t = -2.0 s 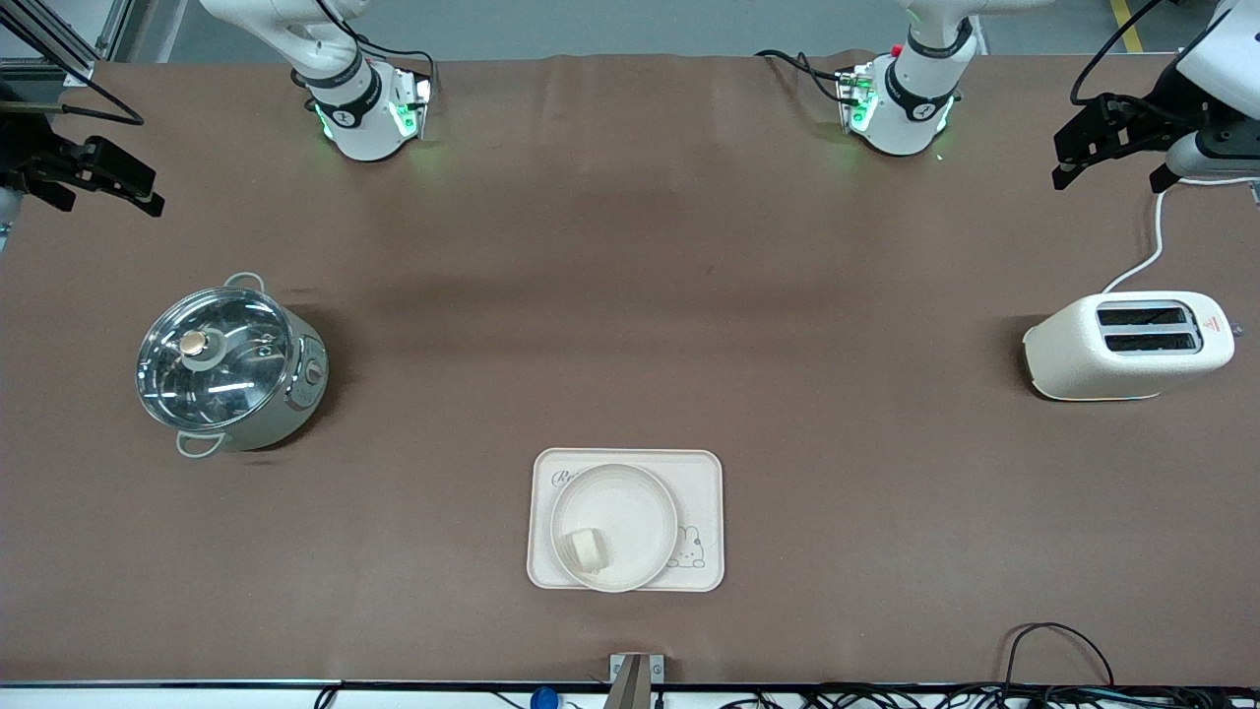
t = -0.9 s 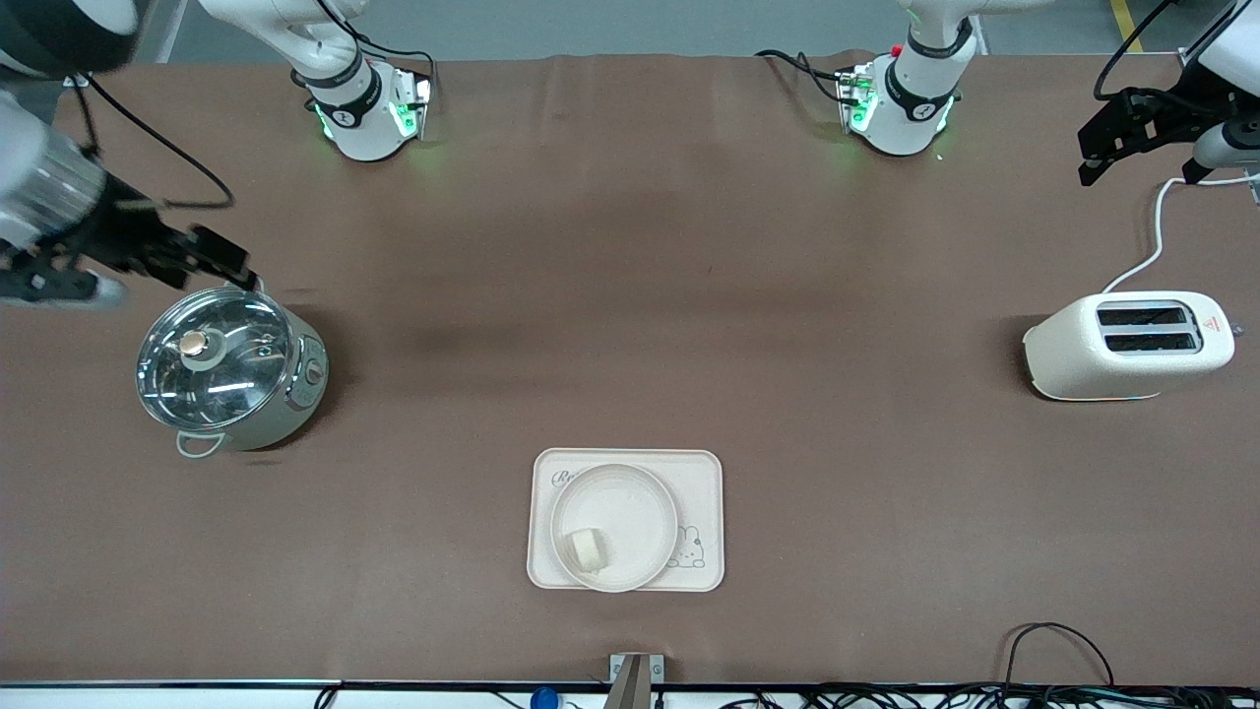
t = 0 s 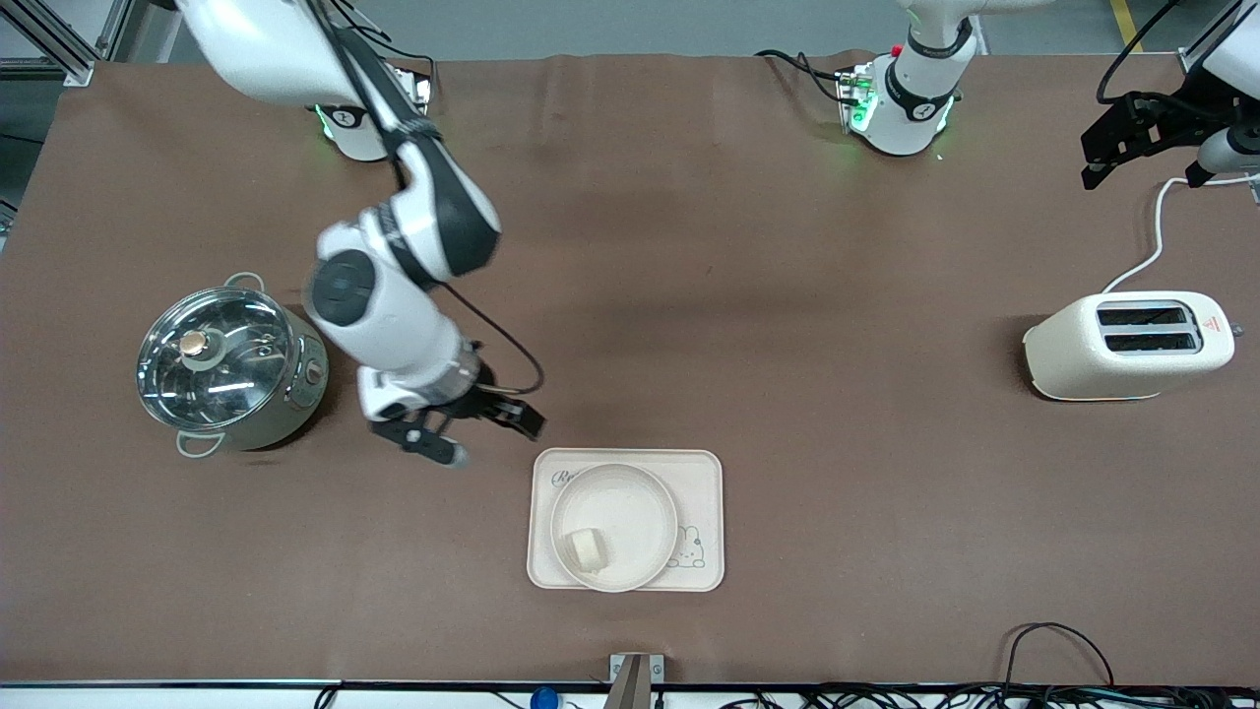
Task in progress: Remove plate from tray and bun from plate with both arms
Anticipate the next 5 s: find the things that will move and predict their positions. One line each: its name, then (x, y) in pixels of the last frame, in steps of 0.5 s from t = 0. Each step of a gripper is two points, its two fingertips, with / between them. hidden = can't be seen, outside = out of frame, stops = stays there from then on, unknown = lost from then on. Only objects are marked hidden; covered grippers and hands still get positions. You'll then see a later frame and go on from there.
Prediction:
round cream plate: (614, 526) (614, 526) (614, 526) (614, 526) (614, 526) (614, 526) (618, 525) (626, 524) (629, 457) (632, 379) (628, 362)
small white bun: (585, 549) (585, 549) (585, 549) (585, 549) (585, 549) (585, 549) (589, 549) (598, 549) (602, 486) (611, 405) (610, 388)
robot's left gripper: (1089, 182)/(1185, 180) (1085, 189)/(1179, 187) (1080, 197)/(1173, 195) (1077, 202)/(1169, 201) (1076, 203)/(1169, 201) (1075, 202)/(1168, 201) (1073, 202)/(1165, 201) (1069, 203)/(1160, 203) (1058, 212)/(1148, 213) (1021, 225)/(1107, 225) (917, 270)/(993, 267)
robot's right gripper: (484, 415)/(535, 435) (499, 471)/(546, 489) (495, 508)/(542, 521) (519, 517)/(551, 523) (538, 515)/(566, 519) (545, 517)/(565, 519) (557, 518)/(566, 519) (564, 521)/(566, 521) (560, 457)/(563, 457) (573, 376)/(576, 375) (570, 365)/(572, 364)

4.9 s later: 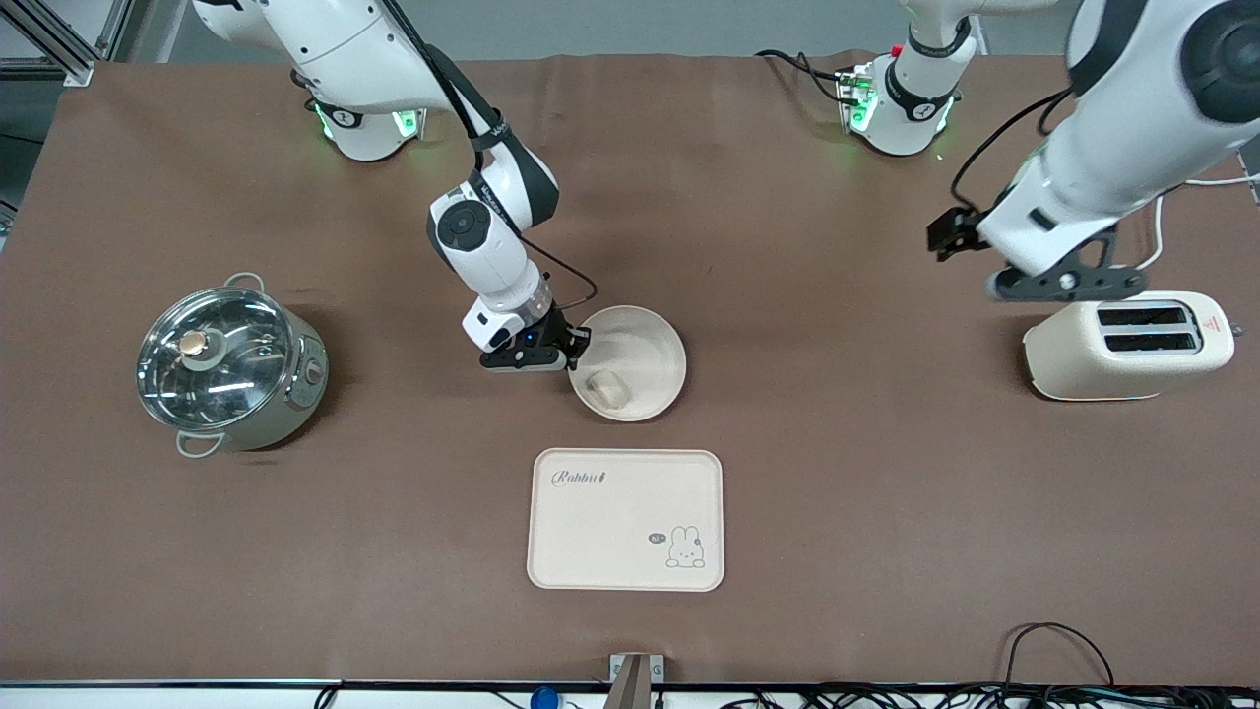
small white bun: (608, 388) (614, 388) (614, 388) (614, 388) (614, 388) (614, 388) hidden hidden hidden (886, 455) (886, 459)
robot's left gripper: (942, 254)/(1020, 253) (832, 305)/(898, 294) (733, 334)/(789, 312) (630, 371)/(678, 344) (599, 404)/(642, 377) (601, 400)/(635, 378) (609, 393)/(618, 387) (685, 407)/(689, 404) (886, 444)/(890, 441) (889, 460)/(894, 456) (882, 480)/(910, 452)
robot's right gripper: (570, 366)/(573, 366) (567, 363)/(577, 363) (542, 354)/(591, 352) (327, 341)/(388, 344) (137, 335)/(204, 335) (44, 294)/(124, 297) (48, 286)/(129, 289) (51, 281)/(131, 284) (41, 276)/(123, 279) (37, 258)/(122, 260) (28, 257)/(113, 260)

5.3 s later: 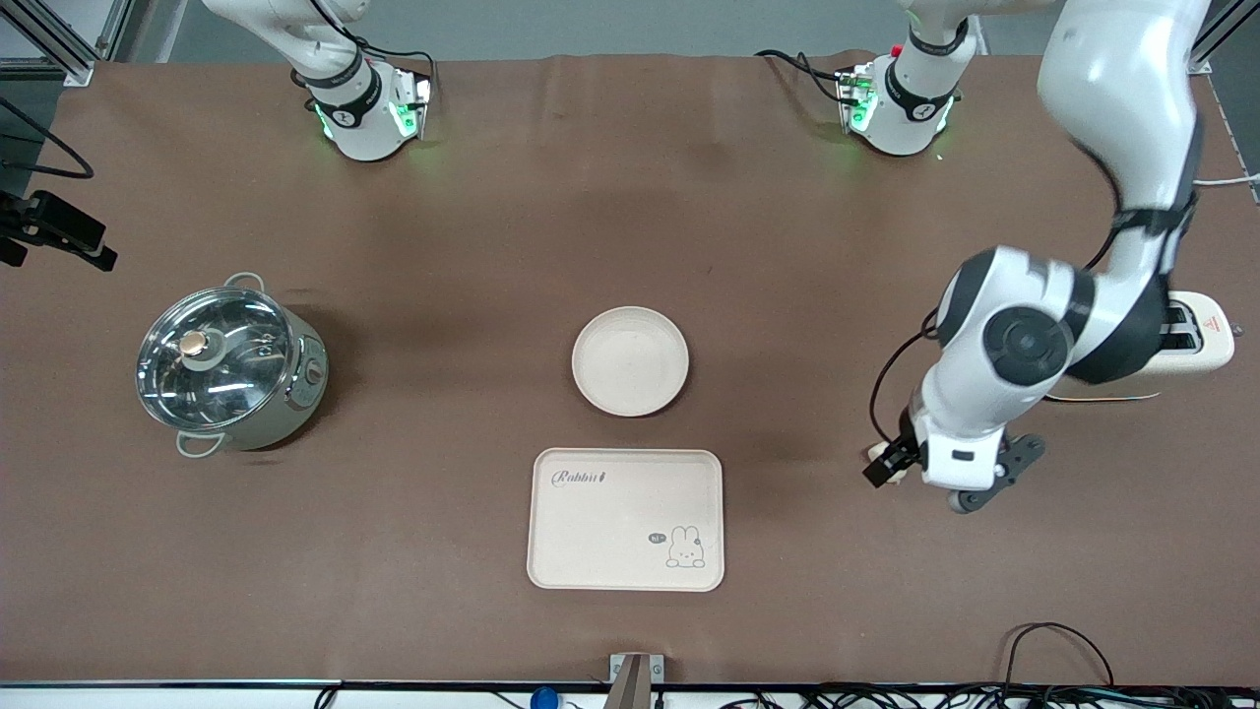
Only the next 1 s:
robot's left gripper: (878, 476)/(922, 438) (995, 391)/(1067, 365) (1066, 249)/(1154, 242)

